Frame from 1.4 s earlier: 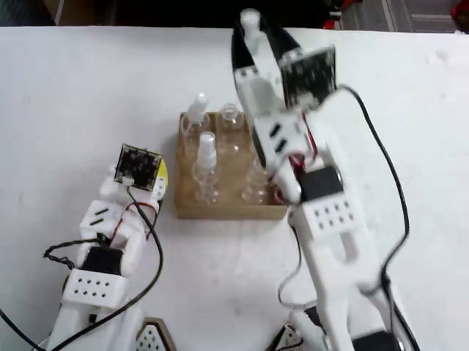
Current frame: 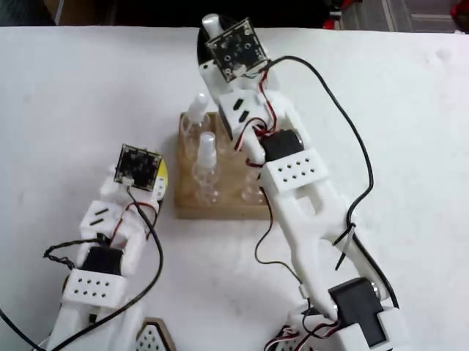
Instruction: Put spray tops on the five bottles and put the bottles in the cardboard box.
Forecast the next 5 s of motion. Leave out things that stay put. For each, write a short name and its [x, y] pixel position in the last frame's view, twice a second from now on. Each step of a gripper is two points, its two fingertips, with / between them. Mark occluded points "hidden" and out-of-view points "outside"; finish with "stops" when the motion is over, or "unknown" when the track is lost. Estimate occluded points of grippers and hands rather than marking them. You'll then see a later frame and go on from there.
white spray top: [217, 37] [220, 54] [222, 71] [225, 88] [233, 89] [233, 96] [233, 99] [232, 104] [232, 108] [234, 110] [232, 113]
right gripper: [202, 26]/[221, 18] [205, 42]/[222, 34] [208, 59]/[224, 51] [211, 76]/[226, 67] [221, 75]/[237, 69] [222, 83]/[238, 76] [222, 86]/[238, 80] [221, 91]/[236, 84] [221, 96]/[236, 88] [222, 96]/[244, 86] [245, 88]/[269, 78]

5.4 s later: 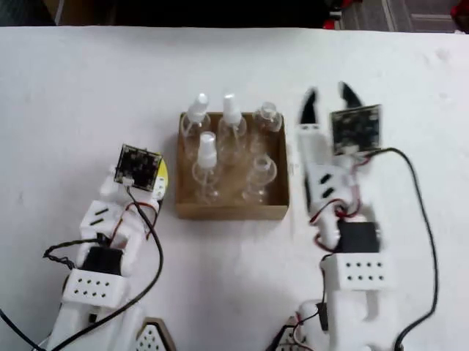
right gripper: [314, 88]/[341, 82] [387, 169]/[417, 168] [375, 209]/[405, 207] [361, 211]/[387, 209] [340, 200]/[365, 198] [316, 188]/[340, 185] [297, 178]/[320, 174] [295, 175]/[318, 173] [291, 167]/[314, 164] stops

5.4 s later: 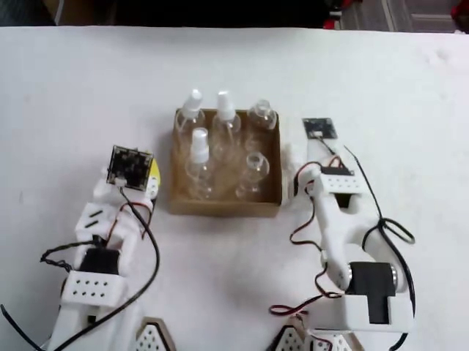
right gripper: [298, 171]/[321, 170] [310, 186]/[333, 186] [310, 199]/[331, 190] [317, 183]/[338, 174] [301, 161]/[322, 153] [292, 147]/[312, 140] [291, 144]/[312, 138] [288, 149]/[309, 143] [285, 153]/[307, 146] [283, 156]/[304, 149] [283, 155]/[303, 149]

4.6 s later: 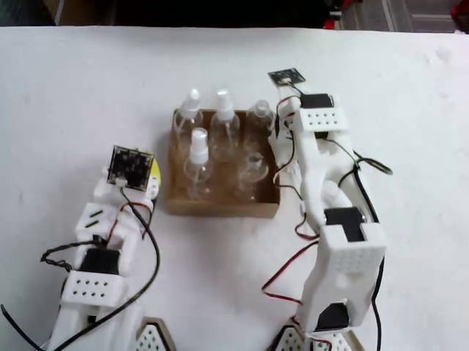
white spray top: [225, 110] [219, 110] [218, 110] [215, 111] stops
white spray top: [291, 165] [291, 162] [290, 162] [289, 159] [288, 156] hidden hidden [304, 102] [290, 37] [246, 16] [232, 23]
left gripper: [133, 169]/[147, 165] [133, 169]/[148, 154] [133, 169]/[148, 152] [133, 169]/[148, 152] [133, 169]/[148, 152] [133, 169]/[148, 152] [133, 169]/[148, 152] [133, 169]/[148, 152] [133, 169]/[148, 152] [133, 169]/[148, 152] [133, 169]/[148, 159]
right gripper: [282, 156]/[303, 149] [283, 155]/[303, 149] [282, 154]/[300, 149] [281, 152]/[297, 148] [280, 150]/[293, 147] [305, 139]/[318, 137] [321, 127]/[336, 124] [306, 108]/[324, 104] [276, 25]/[298, 21] [232, 11]/[251, 3] [219, 21]/[238, 13]

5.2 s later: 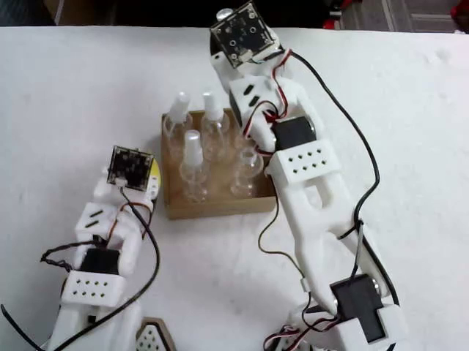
white spray top: [230, 28] [234, 49] [252, 66] [262, 80] [258, 91] [254, 98] [252, 102] [251, 107] stops
left gripper: [133, 169]/[148, 162] [133, 169]/[148, 162] [133, 169]/[148, 156] stops
right gripper: [218, 26]/[236, 18] [222, 47]/[239, 39] [241, 58]/[259, 54] [251, 68]/[269, 65] [247, 79]/[264, 75] [244, 83]/[264, 79] [243, 84]/[270, 79] [243, 85]/[275, 78] [283, 96]/[322, 92] [343, 143]/[381, 147] [356, 190]/[389, 201]

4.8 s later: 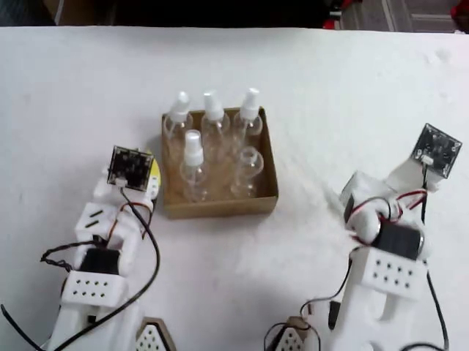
white spray top: [336, 200] [336, 200] [336, 200] hidden hidden [356, 186] [354, 180] [359, 166] [357, 159] stops
left gripper: [133, 169]/[148, 152] [133, 169]/[148, 152] [133, 169]/[148, 152] [134, 170]/[149, 165] [135, 170]/[151, 163] [137, 170]/[155, 158] stops
right gripper: [358, 183]/[392, 192] [355, 201]/[385, 215] [363, 208]/[392, 224] [323, 204]/[352, 215] [343, 214]/[369, 227] [383, 217]/[403, 234] [368, 207]/[391, 222] [372, 165]/[394, 179] [382, 137]/[403, 154] [374, 148]/[387, 171] [370, 147]/[379, 172]

